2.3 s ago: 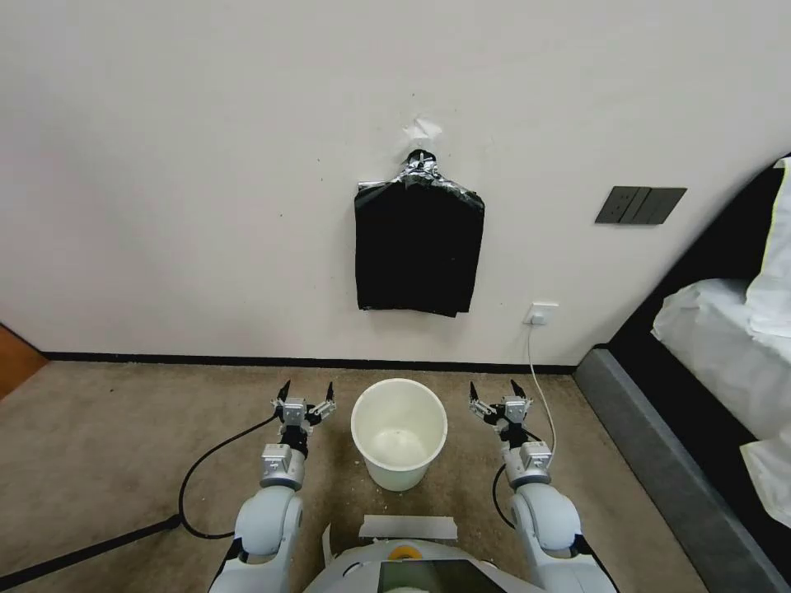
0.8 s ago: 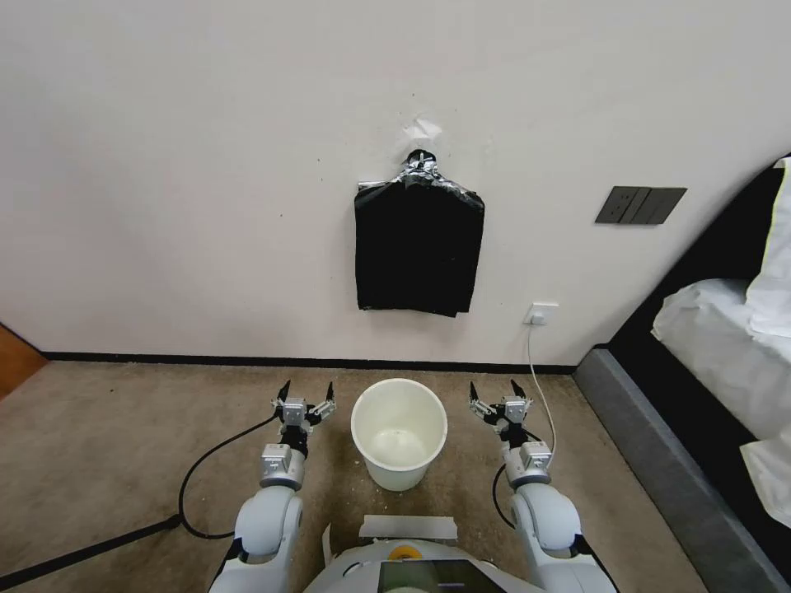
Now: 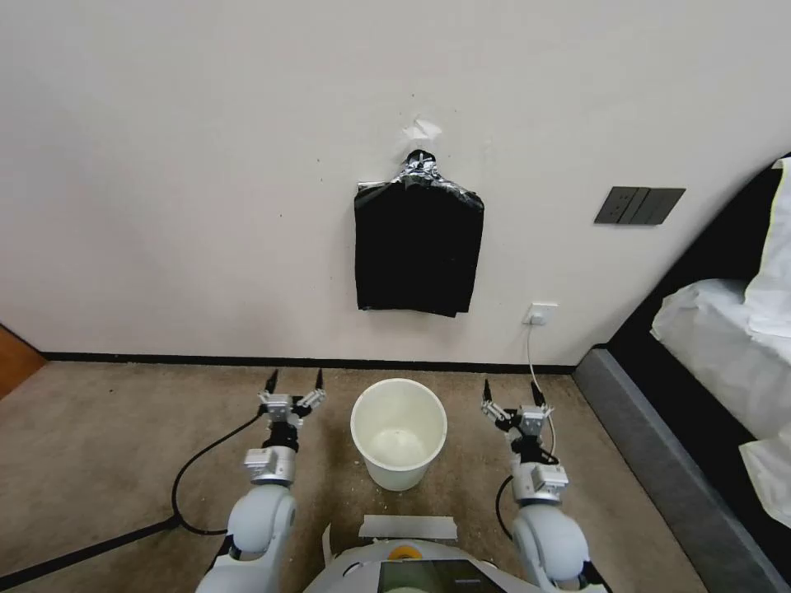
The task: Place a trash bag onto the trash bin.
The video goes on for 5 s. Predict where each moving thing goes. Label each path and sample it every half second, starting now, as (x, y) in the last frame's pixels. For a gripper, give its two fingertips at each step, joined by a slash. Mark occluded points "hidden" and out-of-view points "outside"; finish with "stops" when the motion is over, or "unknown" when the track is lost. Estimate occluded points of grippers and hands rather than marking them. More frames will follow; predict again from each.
robot's left gripper: (278, 372)/(320, 370) (291, 377)/(332, 378) (280, 389)/(322, 389) (269, 392)/(312, 391) stops
robot's right gripper: (530, 382)/(485, 380) (526, 382)/(482, 379) (474, 318)/(448, 306) (434, 238)/(422, 209) (424, 207)/(413, 173) (420, 185)/(411, 148) (419, 178)/(413, 154) (419, 172)/(418, 169) (418, 191)/(418, 191) (423, 199)/(422, 198) (418, 196)/(414, 176)

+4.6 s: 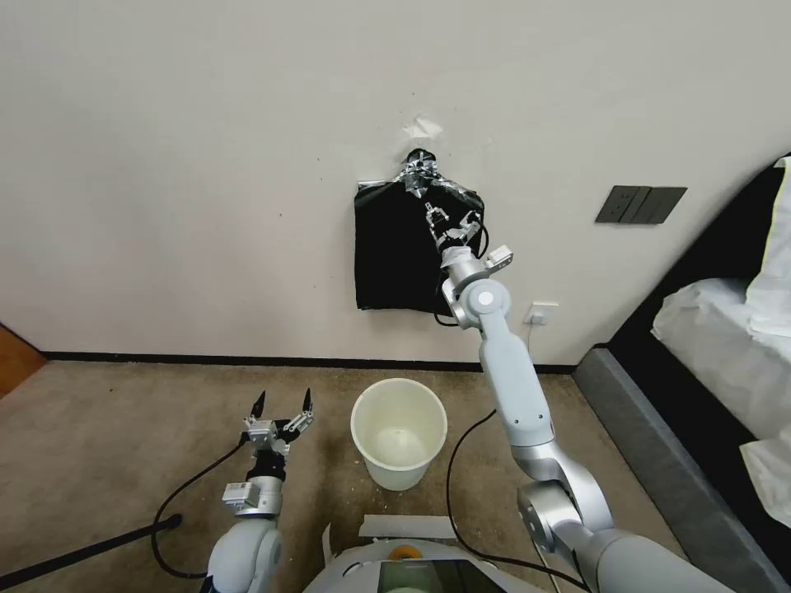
robot's right gripper: (424, 200)/(423, 195) (417, 196)/(413, 171) (422, 187)/(418, 151) (418, 189)/(414, 157) (412, 181)/(409, 156) (414, 177)/(413, 166) (412, 176)/(412, 176) (408, 187)/(408, 187) (395, 217)/(395, 217) (389, 242)/(389, 242) (385, 290)/(385, 290)

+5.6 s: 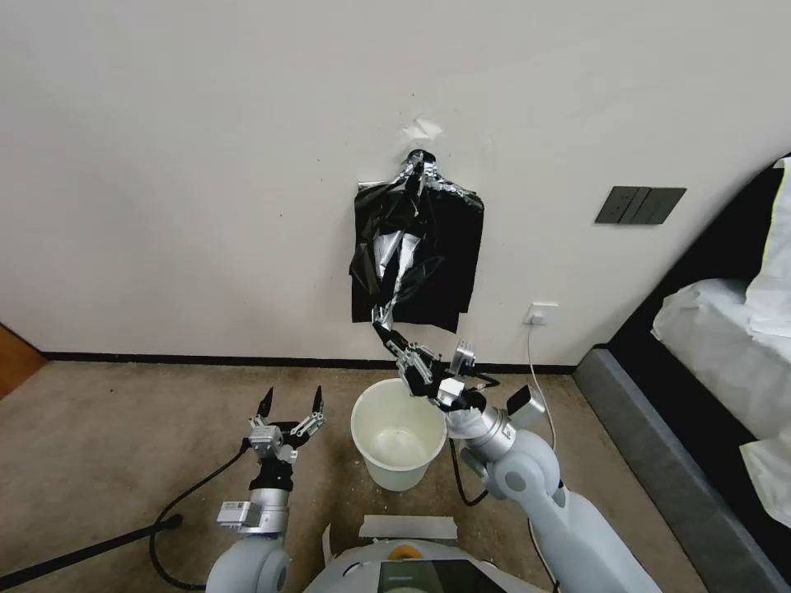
robot's left gripper: (274, 390)/(320, 388) (276, 388)/(322, 386) (280, 373)/(327, 373) (285, 292)/(338, 307) (308, 218)/(356, 237) (350, 222)/(391, 246) (363, 236)/(390, 249) (372, 241)/(377, 244) (372, 229)/(372, 229) (367, 225)/(367, 225) (364, 228)/(365, 228)
robot's right gripper: (375, 327)/(375, 327) (369, 346)/(369, 346) (370, 342)/(370, 342) (363, 318)/(362, 318) (364, 312)/(364, 312) (370, 308)/(370, 308) (375, 305)/(375, 305) (379, 303)/(379, 303) (395, 301)/(389, 303) (448, 317)/(418, 333) (473, 243)/(424, 276)

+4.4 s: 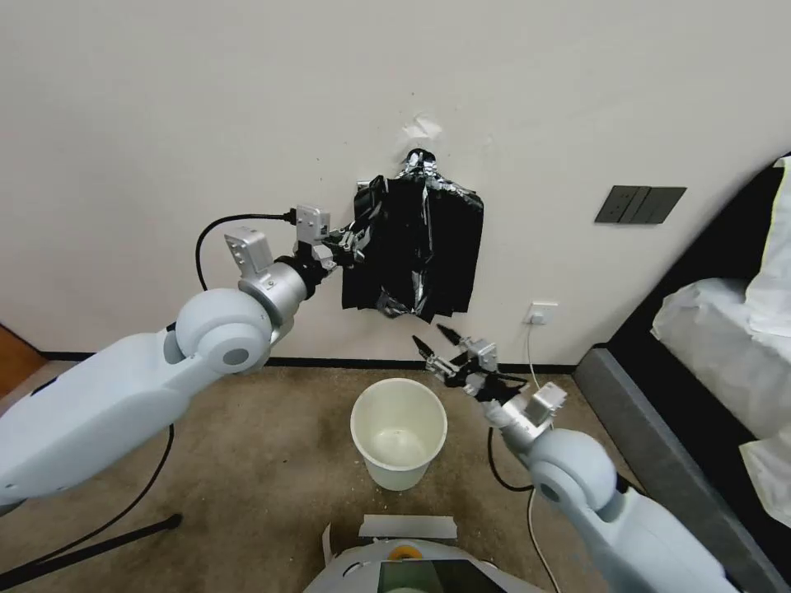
black trash bag: (403, 248) (400, 248) (400, 248) (400, 248) (398, 250) (400, 250) (405, 253) (405, 303) (395, 352) (400, 368) (399, 388)
robot's left gripper: (368, 223)/(368, 223) (364, 229)/(365, 229) (368, 227)/(368, 228) (373, 225)/(373, 225) (373, 222)/(374, 222) (370, 227)/(370, 227) (364, 253)/(364, 253) (367, 284)/(367, 284) (370, 304)/(370, 304) (371, 318)/(371, 318) (369, 347)/(369, 347)
robot's right gripper: (440, 325)/(415, 338) (475, 258)/(427, 286) (435, 231)/(396, 272) (422, 242)/(402, 284) (422, 256)/(416, 272) (431, 263)/(431, 263) (437, 258)/(437, 258) (434, 293)/(434, 293) (439, 329)/(439, 329) (440, 343)/(440, 343) (437, 371)/(437, 371)

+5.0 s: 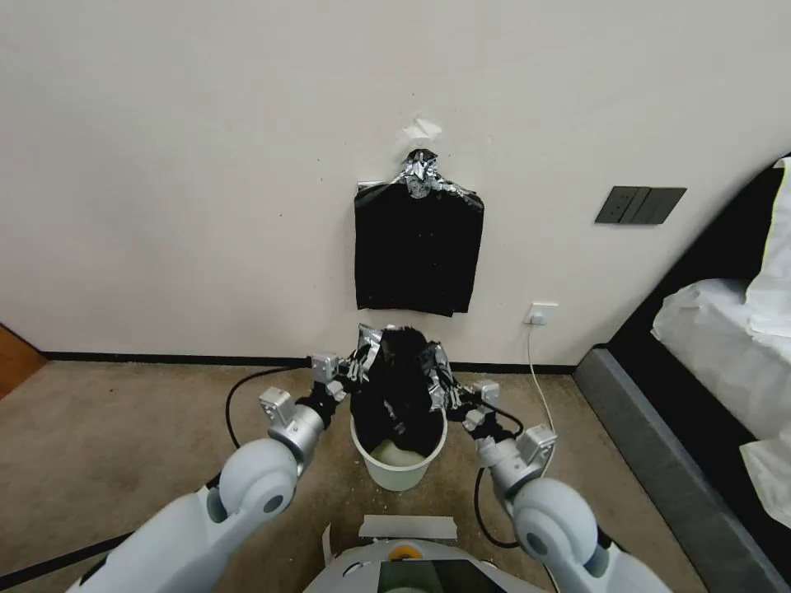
black trash bag: (399, 388) (401, 405) (402, 418) (403, 424) (402, 434) (401, 443) stops
robot's left gripper: (369, 347)/(369, 347) (365, 389)/(365, 389) (359, 413)/(360, 413) (354, 438)/(354, 438) (351, 452)/(351, 452) (351, 454)/(351, 454) (344, 441)/(345, 441) (338, 439)/(343, 439) (315, 439)/(341, 441) (273, 422)/(315, 421) (258, 418)/(308, 419)
robot's right gripper: (437, 371)/(437, 371) (440, 407)/(440, 407) (448, 428)/(448, 428) (450, 442)/(450, 442) (441, 452)/(441, 452) (437, 456)/(437, 456) (438, 449)/(437, 449) (445, 453)/(436, 452) (469, 464)/(438, 463) (473, 440)/(433, 448) (455, 365)/(424, 385)

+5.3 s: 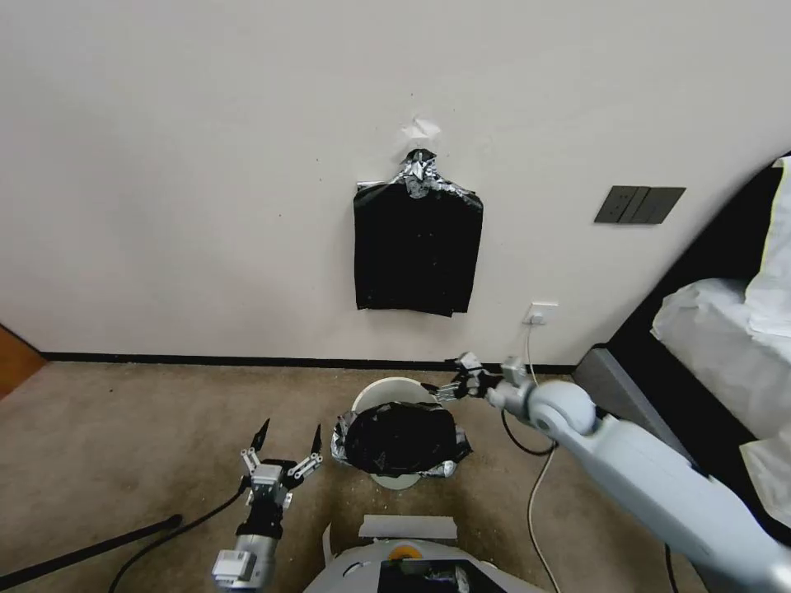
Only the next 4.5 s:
black trash bag: (399, 441) (400, 440) (400, 437) (395, 440) (392, 434) (395, 415) (394, 414) (386, 429) (382, 424) (381, 422)
white trash bin: (398, 431) (398, 431) (398, 431) (395, 428) (396, 419) (405, 404) (408, 407) (402, 422) stops
robot's right gripper: (439, 363)/(417, 386) (423, 374)/(407, 397) (408, 383)/(399, 396) (403, 388)/(402, 389) (414, 380)/(413, 381) (440, 371)/(438, 371) (447, 398)/(446, 398) (438, 412)/(437, 412) (444, 416)/(433, 412) (441, 376)/(411, 378)

